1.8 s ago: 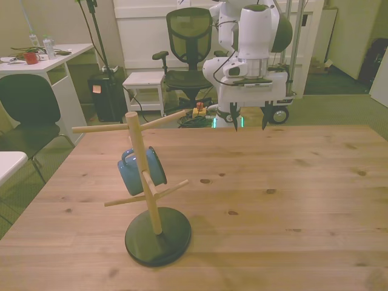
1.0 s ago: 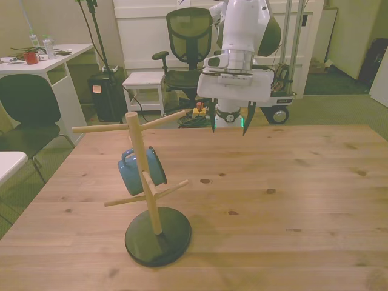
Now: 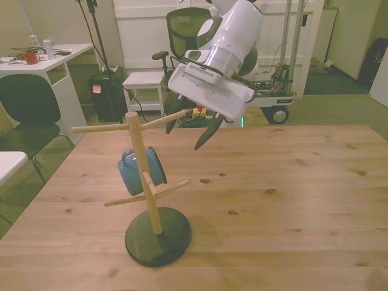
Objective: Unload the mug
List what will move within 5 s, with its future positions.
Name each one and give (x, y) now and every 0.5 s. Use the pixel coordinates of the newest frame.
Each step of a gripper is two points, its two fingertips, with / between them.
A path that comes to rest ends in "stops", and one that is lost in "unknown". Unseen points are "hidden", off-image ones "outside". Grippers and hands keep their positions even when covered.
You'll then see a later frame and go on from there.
blue enamel mug: (142, 171) (142, 171) (142, 171) (142, 171) (142, 171) (142, 171) (142, 171) (144, 170) (151, 161) (149, 152) (154, 141)
gripper: (172, 132)/(198, 146) (154, 145)/(177, 162) (143, 146)/(164, 164) (134, 151)/(152, 170) (130, 152)/(148, 171) (132, 156)/(145, 170) (136, 160)/(141, 166) (141, 161)/(141, 161) (147, 153)/(147, 153) (149, 146)/(149, 146) (142, 136)/(142, 136)

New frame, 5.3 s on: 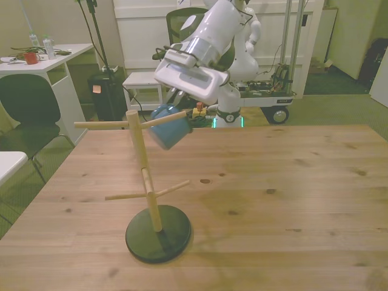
blue enamel mug: (170, 127) (238, 133) (245, 152) (245, 165) (258, 167) (267, 167) (260, 165) (252, 163) (249, 162) stops
gripper: (160, 124)/(160, 124) (230, 127)/(230, 127) (233, 144)/(233, 144) (225, 168)/(225, 168) (237, 174)/(237, 174) (254, 160)/(254, 160) (248, 155)/(248, 155) (239, 158)/(239, 158) (236, 161)/(237, 161) (230, 160)/(238, 160) (220, 143)/(239, 143)

